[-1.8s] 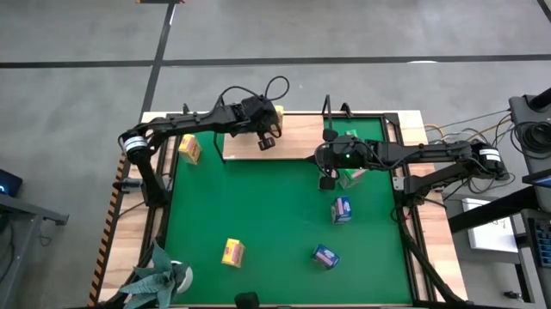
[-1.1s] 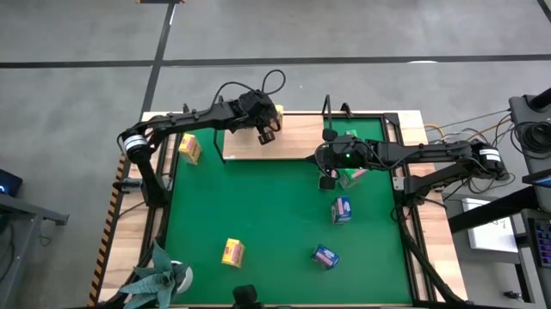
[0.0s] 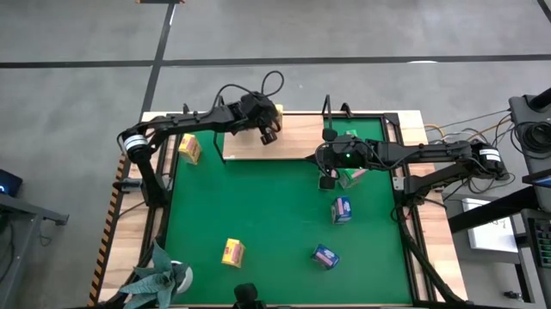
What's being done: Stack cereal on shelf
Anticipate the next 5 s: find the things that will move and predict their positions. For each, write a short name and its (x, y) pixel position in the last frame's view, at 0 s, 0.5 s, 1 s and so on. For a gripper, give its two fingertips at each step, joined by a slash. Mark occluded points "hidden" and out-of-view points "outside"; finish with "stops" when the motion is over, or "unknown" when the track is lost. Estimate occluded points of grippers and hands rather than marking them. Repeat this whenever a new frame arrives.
robot's left gripper: (272, 116)/(272, 116) (274, 121)/(274, 121) (279, 122)/(279, 122) (280, 120)/(280, 120) (278, 118)/(278, 118) (277, 124)/(277, 124) (273, 121)/(273, 121) (274, 120)/(274, 120) (273, 120)/(273, 120) (273, 119)/(273, 119) (282, 123)/(282, 123)

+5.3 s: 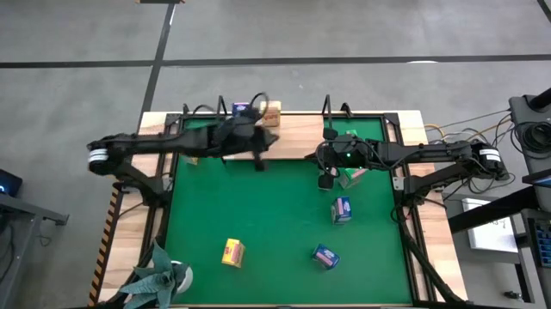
robot's left gripper: (278, 137)/(278, 137) (255, 151)/(255, 151) (242, 149)/(242, 149) stops
robot's right gripper: (304, 158)/(304, 158) (301, 161)/(301, 161) (306, 160)/(306, 160) (334, 170)/(334, 170) (327, 172)/(337, 168) (321, 176)/(336, 170) (323, 174)/(336, 169) stops

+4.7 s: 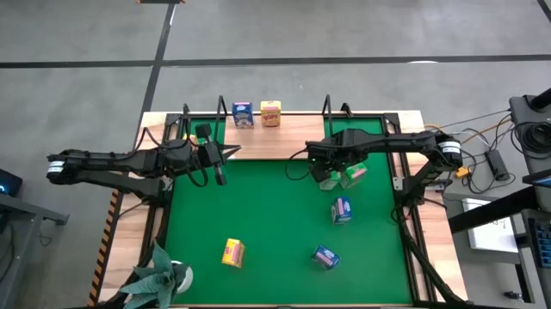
green cereal box: (327, 177) (327, 177) (323, 181) (309, 176) (296, 153) (298, 126) stops
robot's right gripper: (327, 172)/(341, 165) (322, 173)/(335, 166) (323, 173)/(331, 169) (300, 173)/(307, 168) (294, 147)/(298, 139) (296, 127)/(299, 117) (298, 120)/(300, 111) (297, 120)/(298, 110) (296, 118)/(298, 109) (293, 118)/(293, 118) (296, 114)/(296, 114)

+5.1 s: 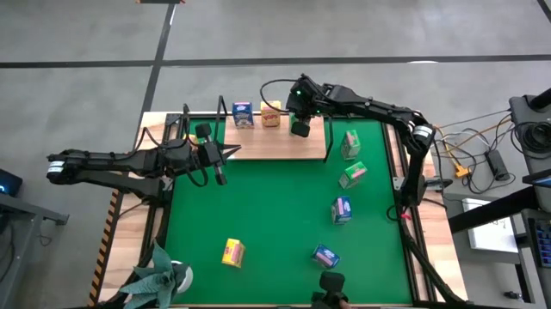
robot's right gripper: (296, 112)/(296, 112) (300, 106)/(300, 105) (300, 106)/(300, 106) (300, 126)/(300, 126) (305, 124)/(305, 124) (302, 122)/(302, 122) (301, 124)/(301, 123) (300, 121)/(300, 120) (304, 125)/(304, 124) stops

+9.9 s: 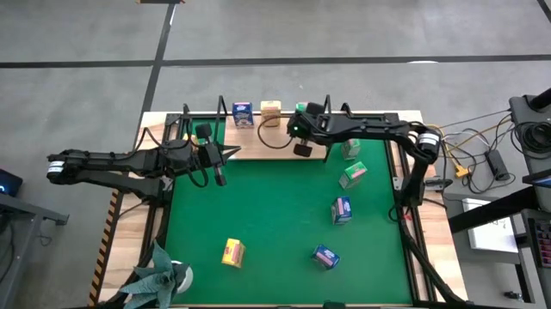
robot's left gripper: (240, 147)/(240, 147) (240, 147)/(240, 147) (230, 137)/(230, 137) (203, 137)/(203, 137) (188, 145)/(188, 145) (185, 141)/(190, 143) (183, 138)/(194, 144) (184, 137)/(195, 144) (182, 136)/(193, 142) (183, 139)/(193, 145) (184, 141)/(191, 146)
robot's right gripper: (301, 127)/(301, 126) (300, 138)/(300, 138) (300, 145)/(300, 144) (303, 147)/(303, 147) stops

